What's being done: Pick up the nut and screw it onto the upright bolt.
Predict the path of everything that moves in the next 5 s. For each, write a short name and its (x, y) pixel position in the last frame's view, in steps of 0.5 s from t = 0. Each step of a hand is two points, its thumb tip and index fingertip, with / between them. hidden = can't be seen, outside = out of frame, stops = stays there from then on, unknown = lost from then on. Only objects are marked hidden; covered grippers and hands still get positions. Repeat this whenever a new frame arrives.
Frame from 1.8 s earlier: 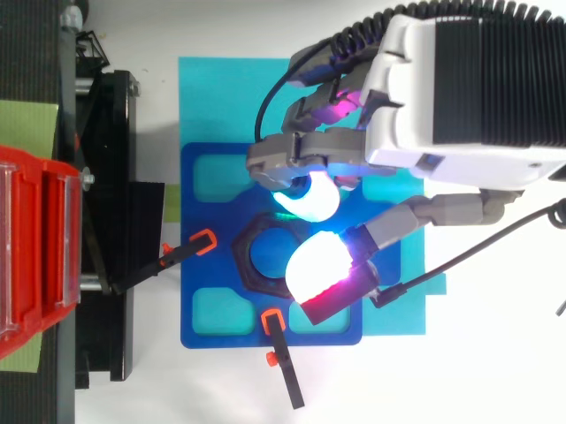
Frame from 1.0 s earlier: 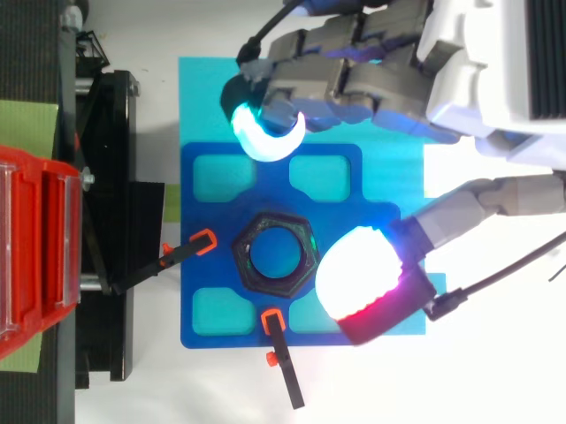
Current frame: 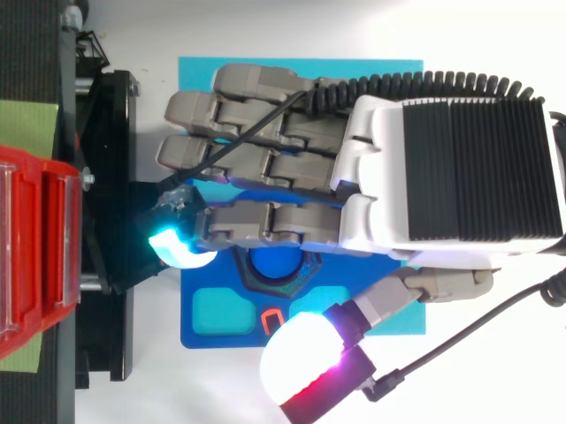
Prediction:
five-fingered robot hand: (274, 388)/(168, 252) (276, 397)/(184, 267) (278, 400)/(199, 276) (280, 376)/(211, 261) (285, 336)/(227, 232) (289, 313)/(244, 216) (301, 281)/(295, 205) (304, 263)/(293, 173) (274, 290)/(184, 157) (254, 344)/(145, 212) (261, 360)/(177, 245)

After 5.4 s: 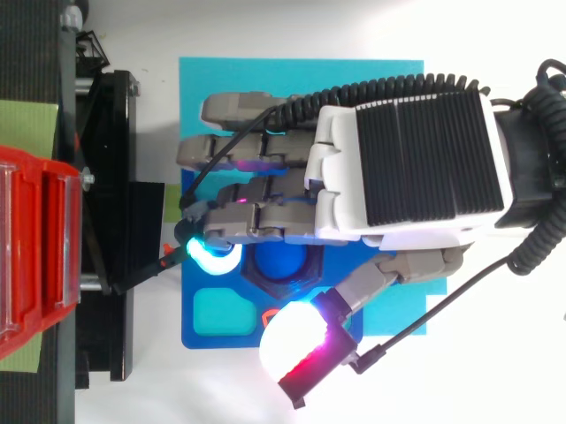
five-fingered robot hand: (272, 364)/(213, 263) (276, 351)/(222, 252) (280, 337)/(231, 233) (285, 322)/(247, 217) (291, 304)/(274, 210) (307, 286)/(303, 200) (329, 269)/(293, 169) (327, 286)/(240, 165) (303, 341)/(197, 215) (286, 385)/(164, 255) (293, 381)/(176, 255)

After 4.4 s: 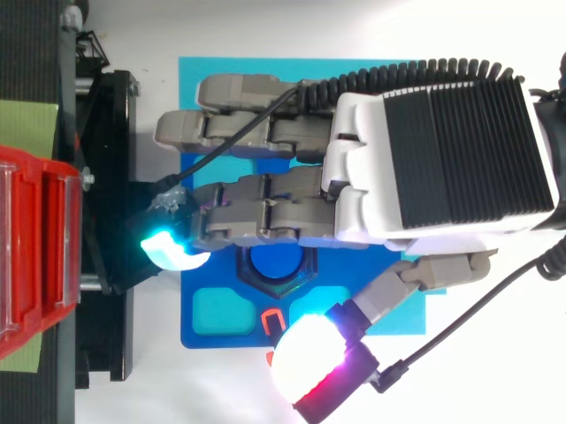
five-fingered robot hand: (285, 386)/(162, 255) (292, 382)/(173, 255) (299, 378)/(185, 255) (303, 370)/(198, 250) (303, 358)/(213, 236) (303, 345)/(228, 223) (307, 330)/(248, 216) (313, 313)/(272, 213) (320, 297)/(295, 210) (323, 289)/(280, 201) (325, 284)/(255, 191)

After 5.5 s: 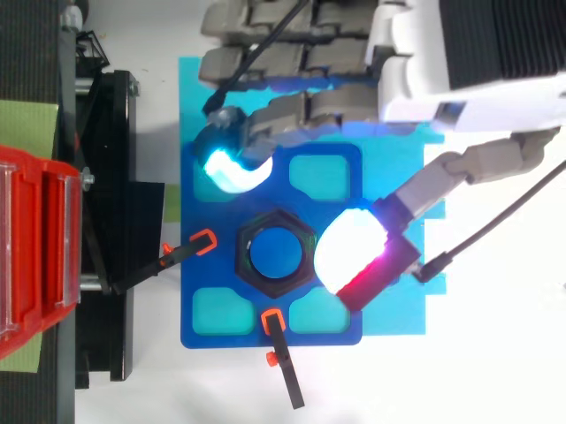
five-fingered robot hand: (327, 278)/(230, 181) (313, 310)/(217, 210) (298, 342)/(203, 240) (292, 350)/(203, 249) (297, 322)/(221, 229) (303, 294)/(239, 209) (306, 271)/(233, 185) (310, 247)/(228, 160) (294, 314)/(206, 219) (285, 357)/(203, 258) (289, 354)/(215, 256)

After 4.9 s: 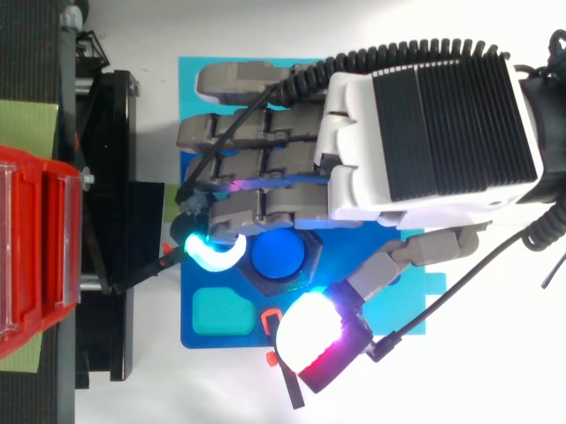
five-fingered robot hand: (287, 359)/(213, 261) (298, 334)/(224, 240) (307, 309)/(241, 221) (311, 288)/(279, 210) (313, 270)/(304, 199) (301, 295)/(262, 213) (288, 325)/(217, 230) (278, 352)/(187, 249) (274, 368)/(184, 265) (279, 357)/(199, 259) (283, 344)/(210, 249)

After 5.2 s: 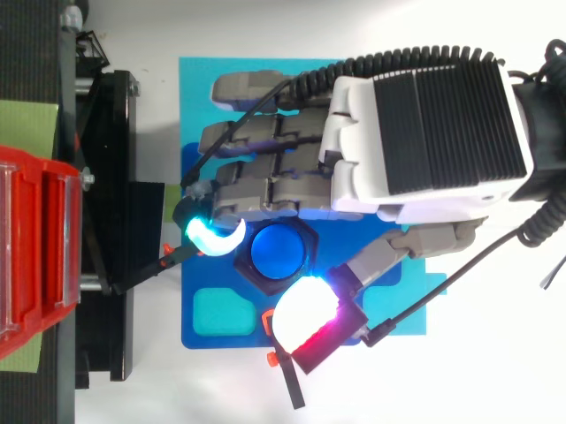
five-fingered robot hand: (284, 338)/(214, 245) (288, 311)/(233, 225) (292, 298)/(250, 212) (296, 291)/(277, 207) (301, 282)/(305, 204) (303, 290)/(259, 195) (300, 312)/(206, 202) (287, 357)/(184, 251) (287, 362)/(190, 261) (288, 356)/(202, 259) (289, 349)/(214, 254)

